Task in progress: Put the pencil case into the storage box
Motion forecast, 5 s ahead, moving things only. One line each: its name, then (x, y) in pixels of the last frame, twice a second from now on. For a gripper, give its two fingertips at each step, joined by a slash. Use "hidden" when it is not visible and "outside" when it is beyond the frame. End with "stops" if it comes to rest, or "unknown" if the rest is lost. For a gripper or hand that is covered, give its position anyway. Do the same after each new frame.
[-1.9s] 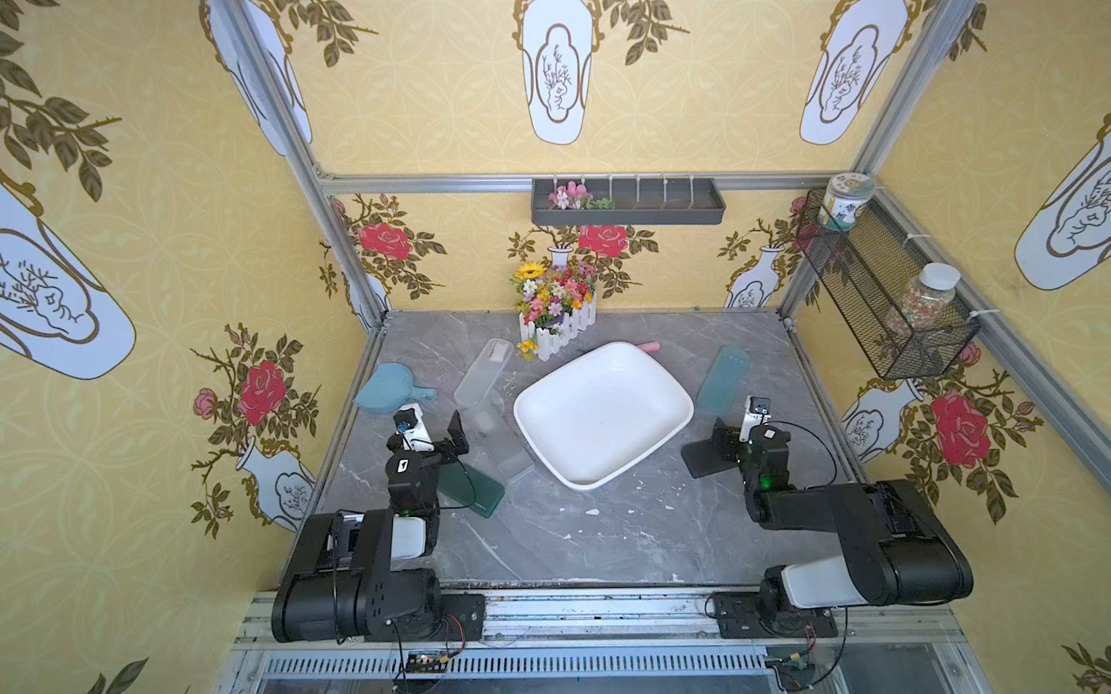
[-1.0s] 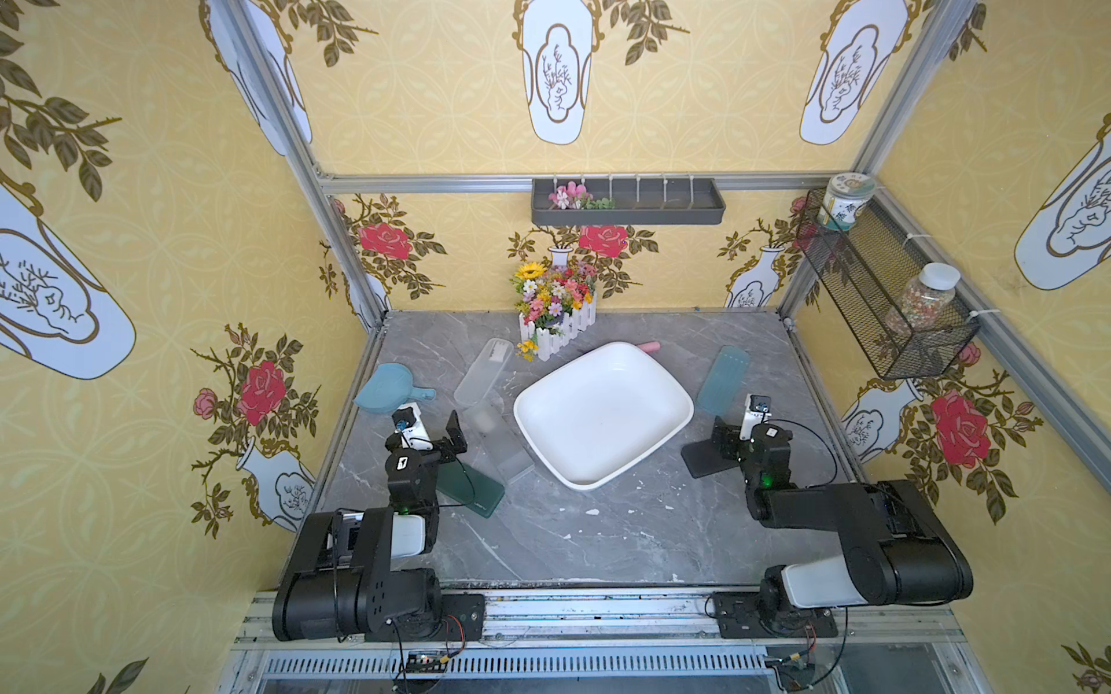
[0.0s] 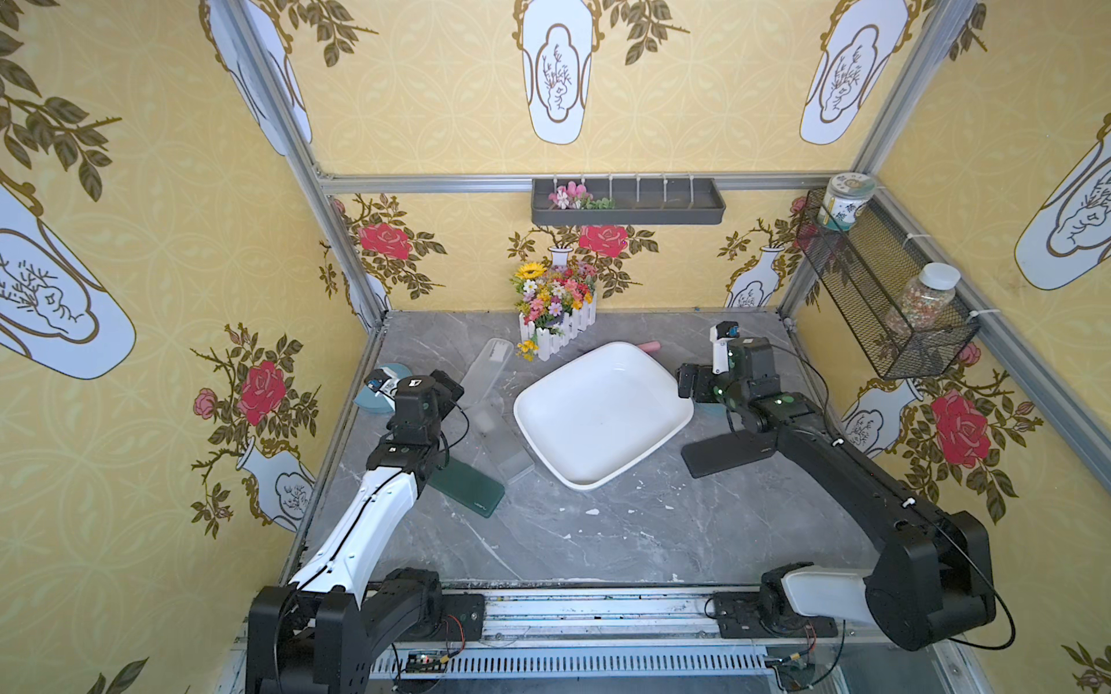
robot's left gripper: (413, 407)/(444, 374) (431, 461)/(447, 417) (449, 489)/(468, 446) (450, 492)/(471, 449) (442, 513)/(466, 469) (444, 507)/(468, 465) (449, 507)/(471, 465) (450, 508)/(469, 475) (443, 499)/(463, 467) stops
robot's right gripper: (678, 372)/(719, 373) (658, 392)/(698, 392) (657, 397)/(697, 397) (656, 404)/(695, 405) (653, 409)/(691, 409) (652, 415)/(690, 415) stops

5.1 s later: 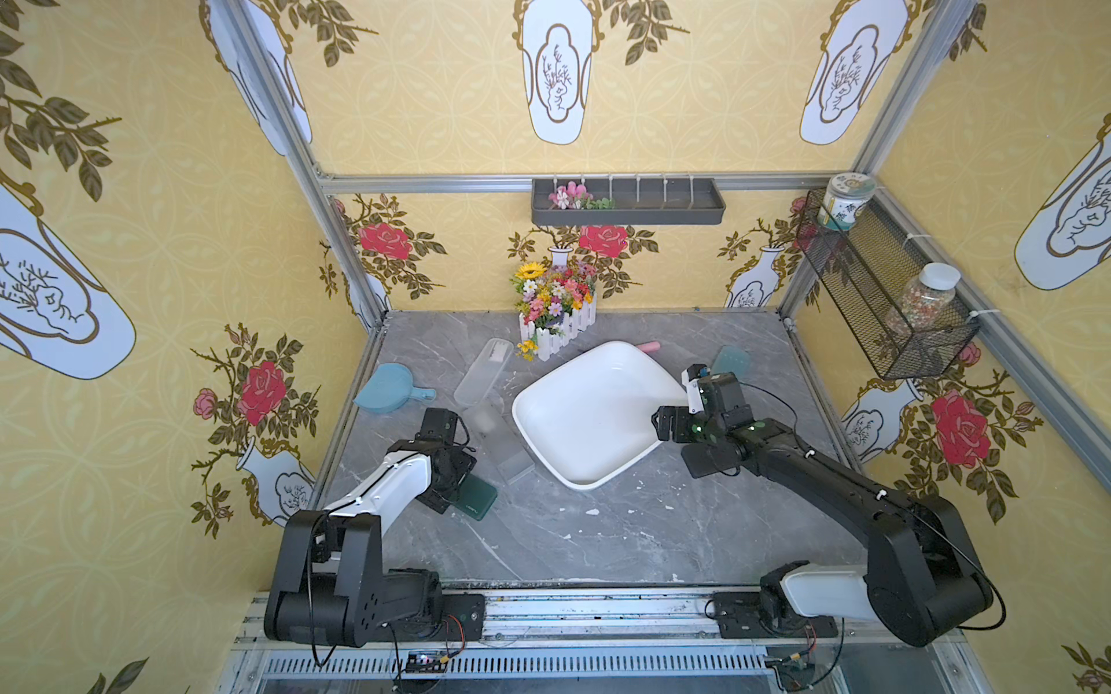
dark green pencil case: (453, 486) (451, 484) (450, 484) (450, 479) (450, 473) (455, 451) (474, 421) (514, 397) (552, 399) (581, 410) (584, 423)
robot's left gripper: (445, 500)/(464, 470) (440, 497)/(461, 467) (439, 496)/(460, 467) (438, 491)/(460, 462) (438, 483)/(460, 454) (442, 462)/(464, 434) (458, 430)/(480, 403) (502, 403)/(525, 379) (553, 397)/(578, 377) (567, 414)/(591, 393) (573, 428)/(598, 407)
robot's right gripper: (652, 419)/(690, 419) (654, 418)/(691, 419) (656, 419)/(694, 420) (656, 419)/(695, 420) (657, 420)/(695, 421) (658, 419)/(697, 420) (660, 419)/(699, 420) (661, 419)/(701, 420) (668, 420)/(708, 423) stops

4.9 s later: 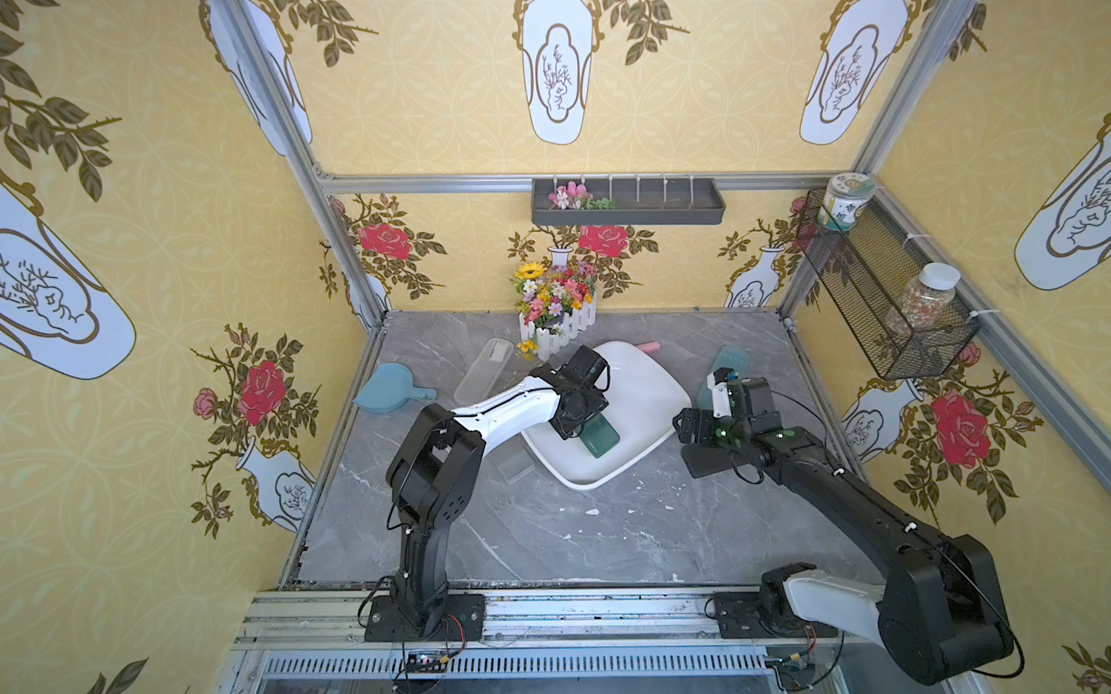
dark green pencil case: (585, 420) (581, 432) (578, 442) stops
robot's left gripper: (571, 426)/(596, 405) (566, 442)/(590, 421) (560, 449)/(592, 420) (555, 417)/(591, 390) (528, 398)/(569, 386) (531, 392)/(573, 393) (531, 396)/(573, 398) (528, 399)/(570, 401) stops
robot's right gripper: (674, 421)/(713, 425) (675, 420)/(713, 424) (675, 420)/(714, 424) (677, 419)/(716, 423) (707, 406)/(748, 425) (732, 423)/(762, 461) (732, 436)/(756, 475) (720, 432)/(742, 469) (721, 436)/(741, 469) (720, 431)/(741, 458) (709, 431)/(737, 453)

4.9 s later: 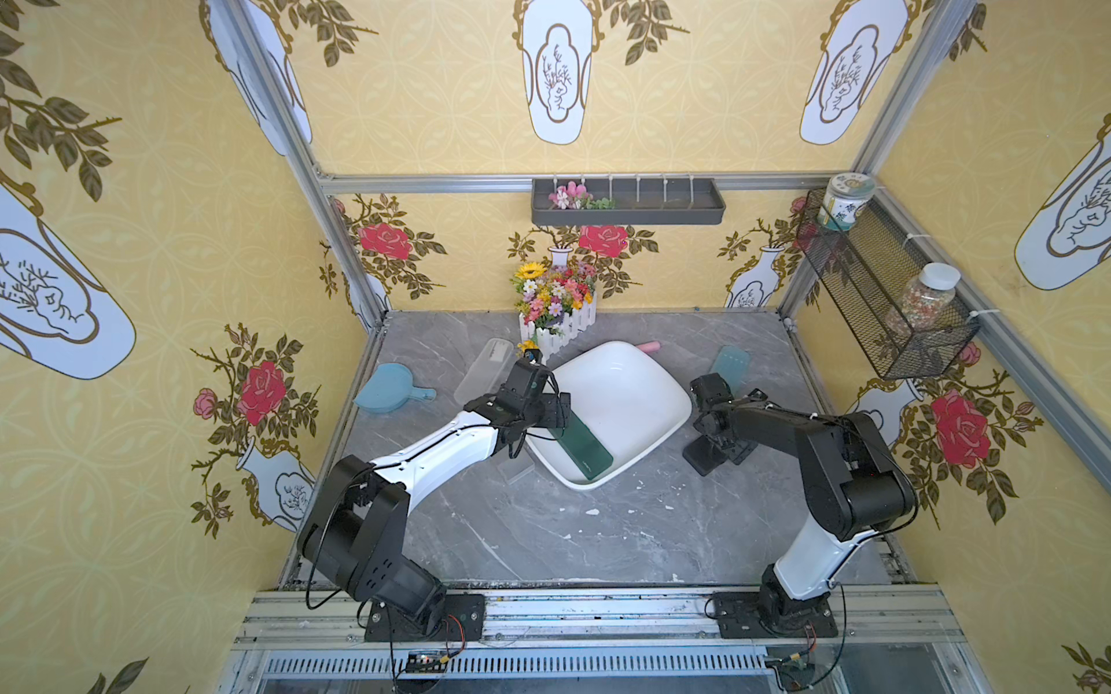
black pencil case: (724, 437) (714, 433) (713, 437) (712, 440) (713, 443) (717, 456) (718, 452) (717, 442) (705, 411) (681, 387) (644, 383)
robot's right gripper: (712, 430)/(739, 453) (695, 429)/(726, 446) (694, 432)/(726, 446) (696, 436)/(728, 449) (697, 436)/(729, 449) (701, 449)/(734, 461) (702, 447)/(735, 459) (702, 432)/(735, 443) (698, 396)/(732, 404) (661, 378)/(694, 380) (623, 377)/(655, 375)

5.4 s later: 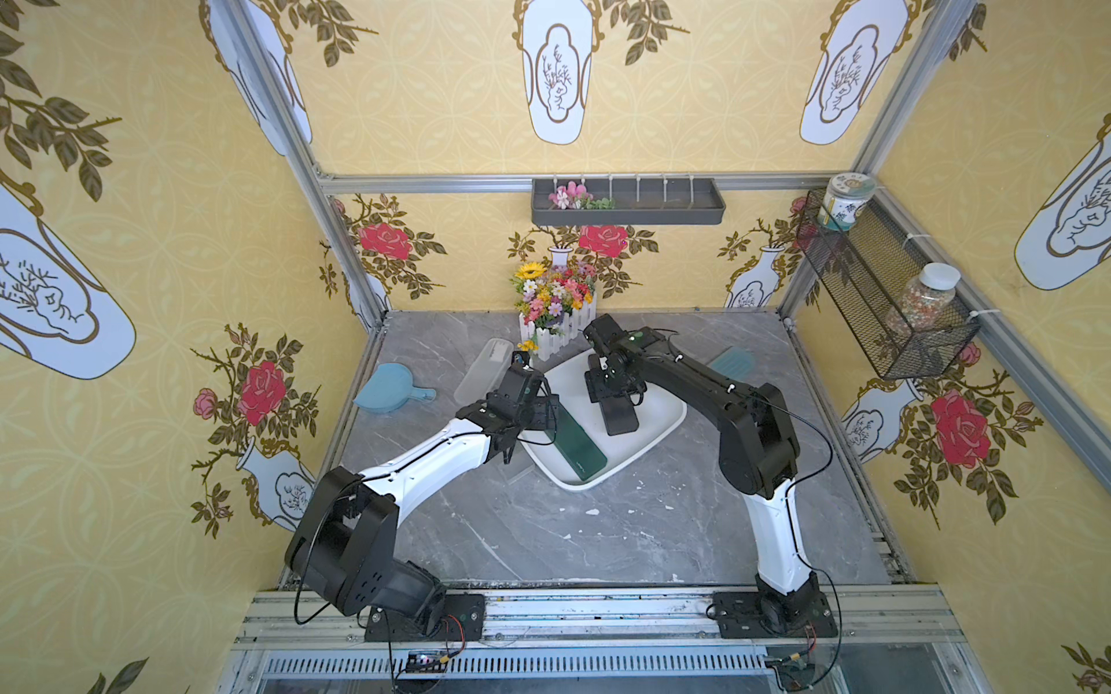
black pencil case: (614, 396) (602, 408) (599, 416) stops
robot's right gripper: (595, 394)/(626, 387) (588, 414)/(616, 403) (584, 419)/(610, 405) (578, 429)/(609, 409) (595, 390)/(631, 374) (683, 359)/(721, 375) (702, 361)/(732, 386) (701, 359)/(727, 385) (705, 362)/(731, 388) (705, 362)/(732, 386) (705, 371)/(734, 394)

